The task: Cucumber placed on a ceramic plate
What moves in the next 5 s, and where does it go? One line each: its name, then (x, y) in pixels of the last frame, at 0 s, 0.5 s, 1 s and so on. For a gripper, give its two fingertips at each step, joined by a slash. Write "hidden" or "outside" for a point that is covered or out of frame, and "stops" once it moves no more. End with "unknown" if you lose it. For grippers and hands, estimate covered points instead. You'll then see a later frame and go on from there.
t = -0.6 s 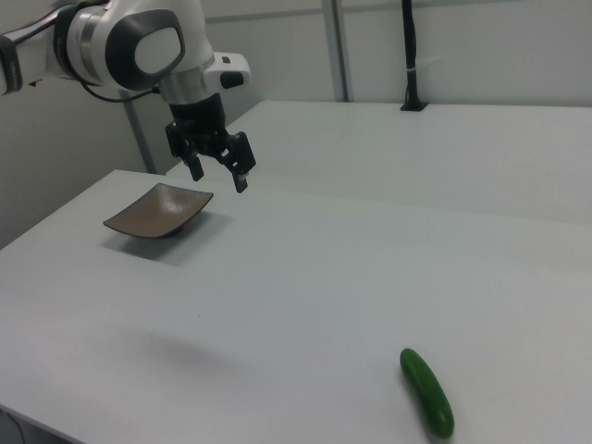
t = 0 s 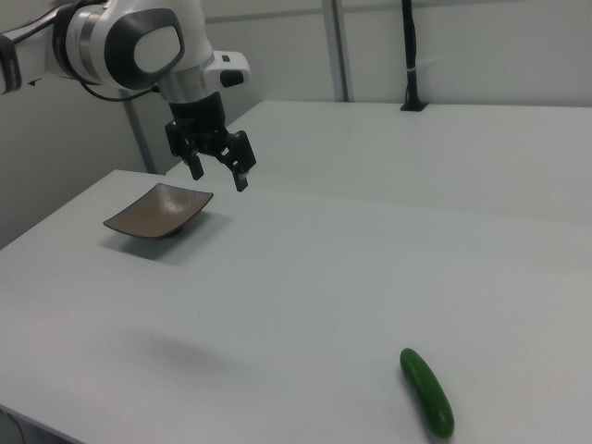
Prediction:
green cucumber: (426, 392) (426, 392) (426, 392) (426, 392) (426, 392) (425, 395) (422, 399) (375, 347) (321, 287) (267, 227) (199, 175)
gripper: (242, 189)/(201, 179) (266, 191)/(214, 194) (282, 204)/(227, 213) (358, 249)/(301, 261) (431, 320)/(376, 331) (449, 379)/(395, 387) (437, 389)/(411, 393) (434, 374)/(408, 377) (360, 290)/(332, 291) (289, 225)/(266, 222) (215, 170)/(196, 165)

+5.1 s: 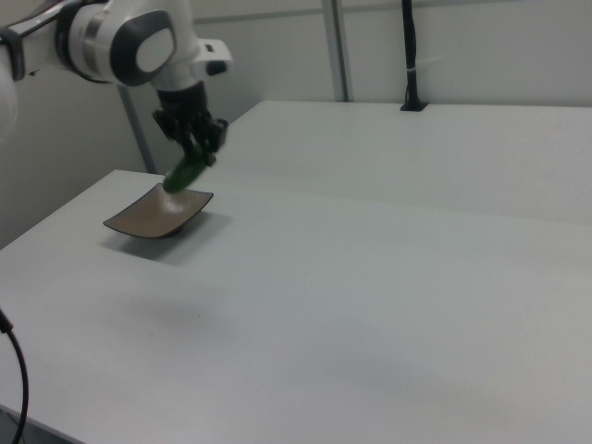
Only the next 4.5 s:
green cucumber: (189, 167) (177, 178) (166, 188) (157, 197) (162, 203) (166, 209) stops
gripper: (210, 162)/(192, 156) (178, 153)/(163, 146) (169, 175)/(154, 168) (170, 198)/(156, 192) (175, 203)/(151, 193) (174, 176)/(143, 162) (183, 155)/(150, 140) (176, 164)/(142, 151) (184, 179)/(152, 162) (207, 180)/(168, 169)

